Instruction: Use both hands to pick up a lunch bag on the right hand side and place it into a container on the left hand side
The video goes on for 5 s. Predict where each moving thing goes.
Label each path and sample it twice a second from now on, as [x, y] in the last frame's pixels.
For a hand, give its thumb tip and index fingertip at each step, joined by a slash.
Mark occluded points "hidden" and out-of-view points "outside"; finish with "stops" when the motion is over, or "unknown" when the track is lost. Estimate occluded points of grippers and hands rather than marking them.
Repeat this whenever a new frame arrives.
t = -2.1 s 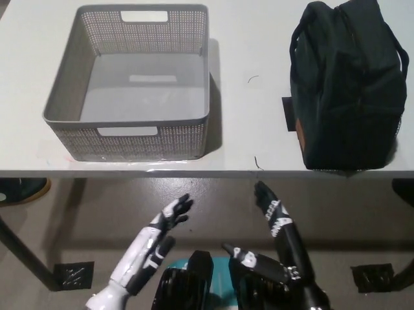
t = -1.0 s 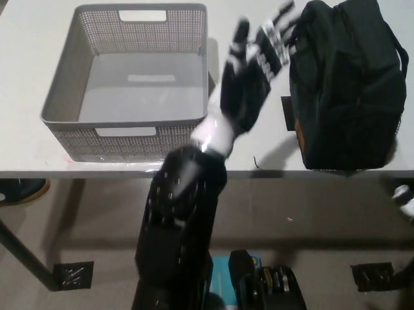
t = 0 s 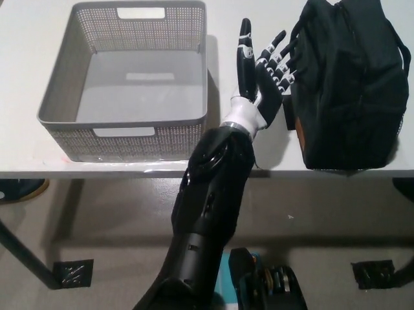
dark green lunch bag: [348, 85] [348, 85] [348, 85] [347, 81] [344, 77] [346, 77] [342, 72] [323, 66] [286, 59] [275, 57] [277, 42]
left robot hand: [246, 19]/[284, 32] [249, 37]/[261, 47] [292, 62]/[274, 56] [350, 43]/[323, 26] [350, 33]/[325, 21] [336, 31]/[312, 17] [335, 30]/[311, 20] [318, 23]/[296, 19] [274, 7]/[256, 18] [259, 1]/[244, 17] [255, 0]/[244, 6]
right robot hand: outside outside outside [378, 3]/[396, 0] [371, 12]/[382, 0] [379, 39]/[410, 25] [370, 35]/[411, 15] [346, 27]/[380, 16] [307, 12]/[331, 11] [291, 11]/[319, 8] [295, 4]/[323, 2]

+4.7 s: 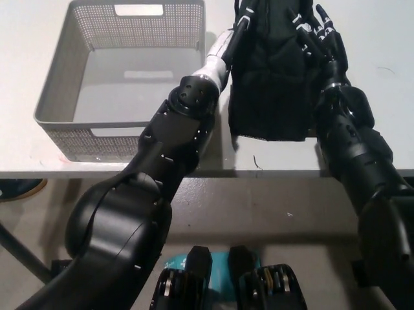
dark green lunch bag: [274, 56] [279, 34] [268, 17] [243, 3] [175, 4] [147, 13] [146, 38] [150, 61] stops
left robot hand: [255, 0]/[243, 15] [256, 0]/[245, 0] outside outside outside outside [86, 2]/[96, 0] [75, 5]/[91, 0] outside [42, 59]/[45, 36] [63, 147]/[77, 113]
right robot hand: [289, 9]/[318, 5] [299, 0]/[327, 0] outside outside outside outside [151, 7]/[176, 0] [172, 10]/[213, 0] [238, 0]/[281, 0] [254, 47]/[297, 7] [273, 156]/[313, 91]

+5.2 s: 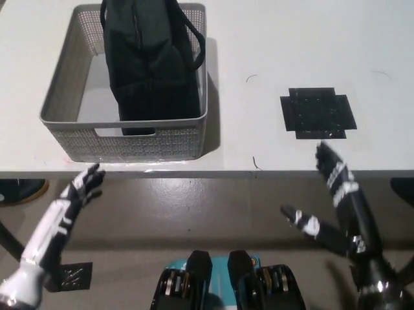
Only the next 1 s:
left robot hand: [78, 205]/[98, 165] [91, 228]/[111, 205] [88, 222]/[109, 200]
right robot hand: [282, 208]/[322, 143] [259, 251]/[290, 203] [253, 245]/[285, 192]

